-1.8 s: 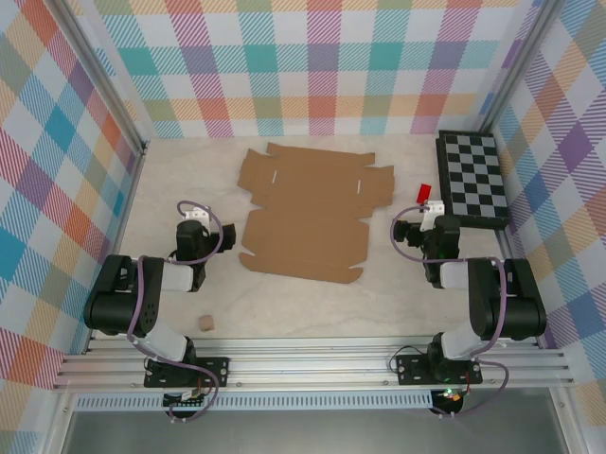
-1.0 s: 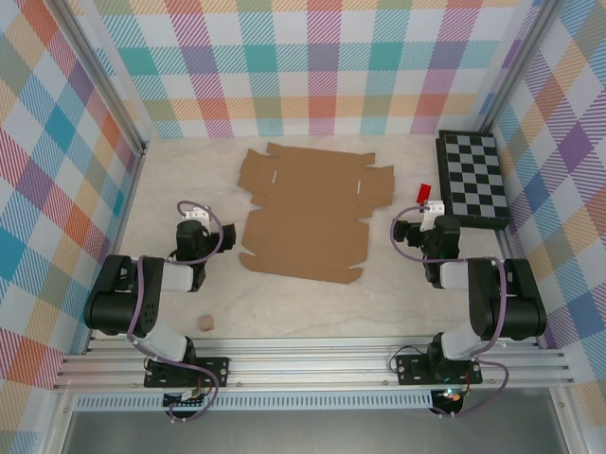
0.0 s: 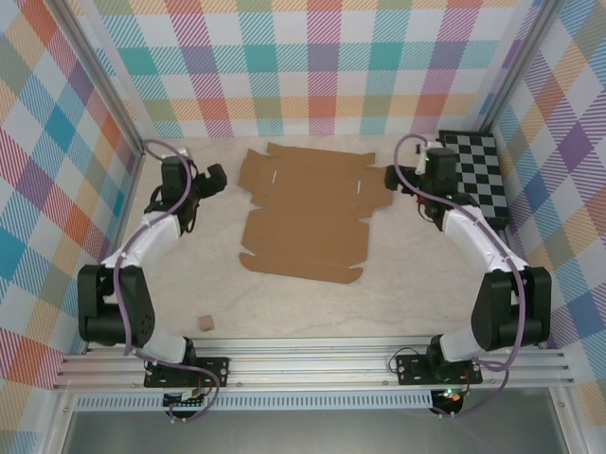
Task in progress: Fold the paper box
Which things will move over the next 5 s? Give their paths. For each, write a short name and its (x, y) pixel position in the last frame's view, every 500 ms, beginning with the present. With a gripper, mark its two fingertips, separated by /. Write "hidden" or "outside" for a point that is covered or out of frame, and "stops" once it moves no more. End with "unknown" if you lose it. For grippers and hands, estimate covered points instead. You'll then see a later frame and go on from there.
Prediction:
brown cardboard box: (311, 212) (311, 212) (310, 213) (311, 219) (319, 238) (325, 253) (325, 253) (325, 253) (329, 233) (332, 212) (333, 210)
robot's left gripper: (185, 184)/(215, 172) (231, 189)/(258, 178) (272, 209)/(299, 200) (271, 228)/(298, 219) (262, 273)/(291, 263) (219, 211)/(246, 192) (224, 206)/(252, 193) (244, 209)/(263, 204) (261, 188)/(261, 188) (276, 146)/(276, 146) (278, 155)/(279, 156)
robot's right gripper: (392, 172)/(425, 175) (315, 203)/(345, 196) (310, 217)/(338, 210) (321, 238)/(349, 231) (339, 266)/(369, 262) (332, 200)/(351, 190) (321, 169)/(330, 156) (320, 186)/(326, 174) (321, 175)/(326, 162) (337, 164)/(342, 150) (362, 150)/(368, 135)

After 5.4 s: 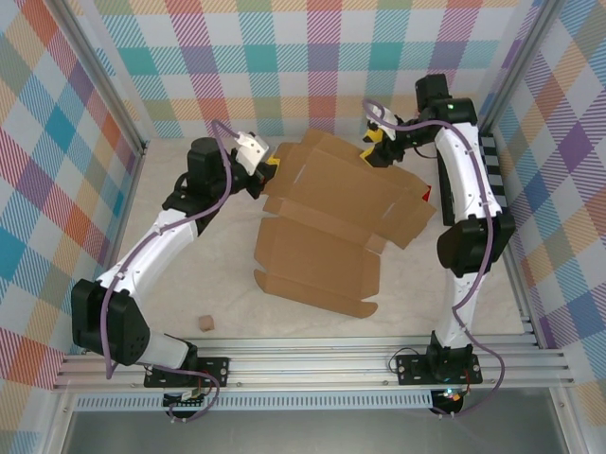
brown cardboard box: (335, 220) (334, 219) (334, 220) (333, 221) (334, 221) (332, 224) (324, 224) (323, 225) (325, 227) (325, 228) (321, 224)
robot's left gripper: (279, 160)/(279, 161) (280, 158)/(280, 158) (250, 147)/(269, 156) (282, 130)/(299, 144) (296, 141)/(305, 150) (303, 146)/(307, 147) (300, 152)/(311, 153) (250, 173)/(268, 175) (262, 198)/(278, 204) (271, 197)/(284, 202) (290, 203)/(300, 204)
robot's right gripper: (361, 158)/(364, 142) (360, 163)/(361, 160) (358, 164)/(358, 164) (350, 163)/(350, 163) (349, 166)/(350, 166) (346, 169)/(346, 169) (337, 170)/(337, 170) (345, 169)/(345, 169) stops

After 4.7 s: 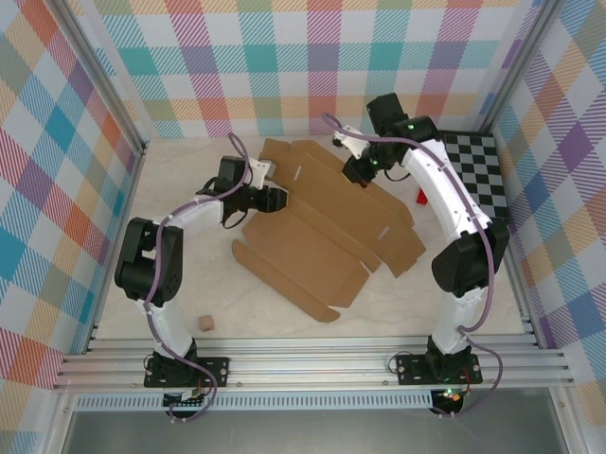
brown cardboard box: (326, 226) (318, 222) (328, 243) (347, 254) (359, 265) (355, 251) (352, 238) (349, 227) stops
robot's left gripper: (277, 196)/(288, 199) (290, 206)/(302, 205) (244, 178)/(261, 177) (246, 189)/(259, 195) (247, 200)/(258, 209) (268, 207)/(277, 217) (276, 206)/(284, 217) (283, 204)/(292, 215) (289, 205)/(299, 216) (282, 203)/(292, 212) (292, 199)/(306, 209)
robot's right gripper: (345, 175)/(345, 175) (341, 174)/(341, 174) (348, 186)/(348, 186) (351, 189)/(351, 189) (346, 197)/(346, 197) (338, 173)/(338, 173) (335, 182)/(335, 182) (335, 186)/(335, 185) (337, 184)/(337, 184) stops

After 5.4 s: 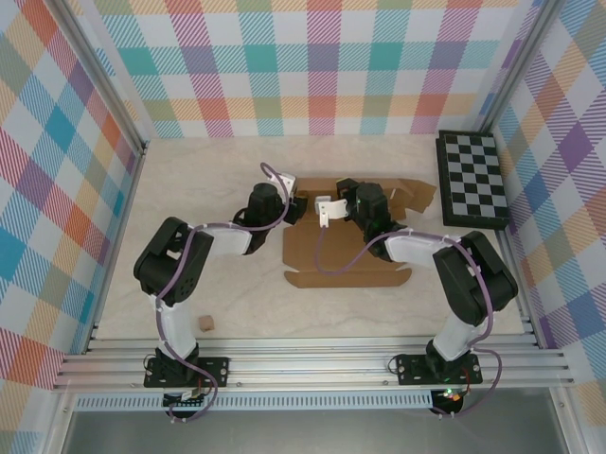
brown cardboard box: (350, 230) (344, 234) (341, 236) (341, 236) (341, 234) (342, 233) (344, 231) (343, 228) (339, 228) (335, 229) (333, 229)
robot's left gripper: (291, 192)/(305, 197) (298, 190)/(299, 190) (293, 190)/(295, 190) (293, 190)/(295, 190) (281, 201)/(293, 206) (285, 198)/(299, 202) (301, 192)/(302, 192) (296, 195)/(297, 195) (284, 199)/(285, 199) stops
robot's right gripper: (338, 184)/(338, 184) (340, 188)/(340, 185) (342, 187)/(347, 174) (336, 189)/(345, 181) (339, 189)/(348, 181) (341, 187)/(350, 180) (342, 189)/(352, 182) (353, 183)/(365, 176) (393, 181)/(407, 180) (379, 189)/(394, 194) (371, 181)/(379, 186)

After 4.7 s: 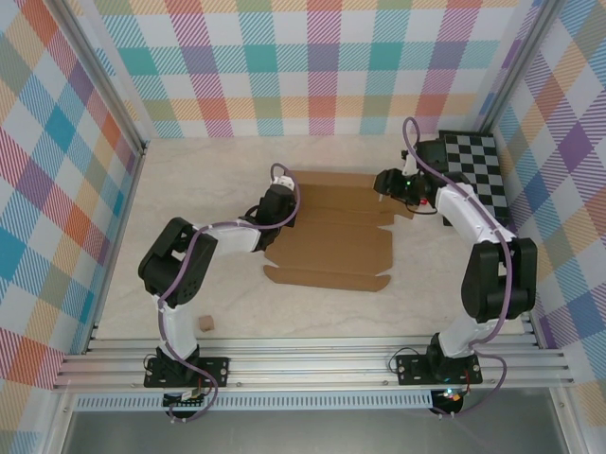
robot's right gripper: (376, 186)/(389, 191) (371, 181)/(379, 186) (386, 196)/(398, 203) (396, 212)/(404, 219) (391, 214)/(398, 221) (376, 211)/(380, 215) (372, 205)/(378, 209) (374, 196)/(381, 200) (427, 170)/(439, 170) (410, 193)/(420, 187) (391, 203)/(399, 196)

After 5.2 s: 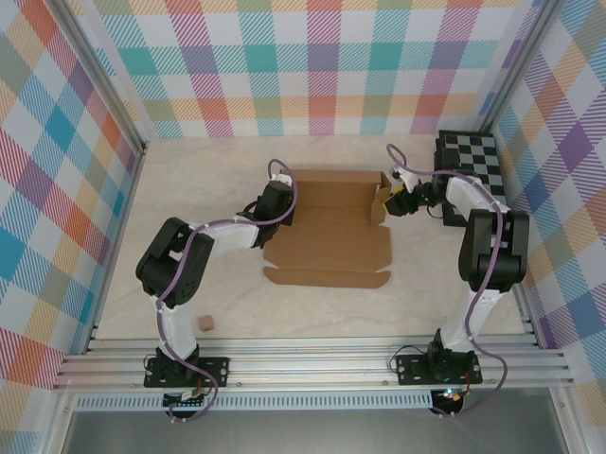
robot's left gripper: (281, 201)/(281, 201) (282, 201)/(283, 202) (283, 202)/(284, 202) (283, 202)/(284, 202) (285, 202)/(285, 202) (284, 202)/(285, 202) (284, 201)/(285, 202) (284, 201)/(285, 201) (284, 201)/(285, 201) (284, 202)/(291, 203) (282, 200)/(297, 202)
robot's right gripper: (383, 205)/(389, 198) (371, 204)/(381, 197) (374, 188)/(381, 186) (382, 189)/(383, 189) (382, 195)/(390, 196) (373, 202)/(389, 203) (389, 164)/(407, 167) (381, 180)/(395, 186) (379, 175)/(389, 179) (380, 177)/(387, 180) (380, 180)/(388, 182)

